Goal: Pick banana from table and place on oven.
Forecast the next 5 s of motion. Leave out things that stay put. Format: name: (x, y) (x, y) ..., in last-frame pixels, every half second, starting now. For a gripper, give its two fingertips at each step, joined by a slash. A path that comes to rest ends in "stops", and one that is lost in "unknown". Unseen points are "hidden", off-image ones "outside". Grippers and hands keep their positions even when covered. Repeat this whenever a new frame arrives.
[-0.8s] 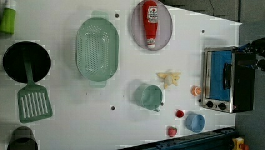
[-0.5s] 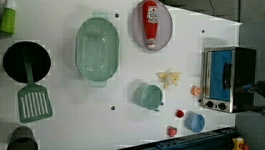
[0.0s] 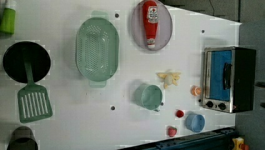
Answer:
peeled toy banana: (169, 79) (169, 79) (169, 79) (170, 80) (174, 79) (181, 76) (231, 69) (254, 70) (256, 77) (251, 82) (249, 81)
black robot gripper: (255, 84)/(260, 105) (199, 71)/(206, 88) (177, 75)/(186, 89) (167, 78)/(175, 88) (169, 78)/(175, 85) (177, 76)/(182, 82) (227, 68)/(235, 77) (252, 68)/(258, 77) (254, 75)/(261, 83) (248, 81)/(254, 87) (254, 74)/(264, 91)

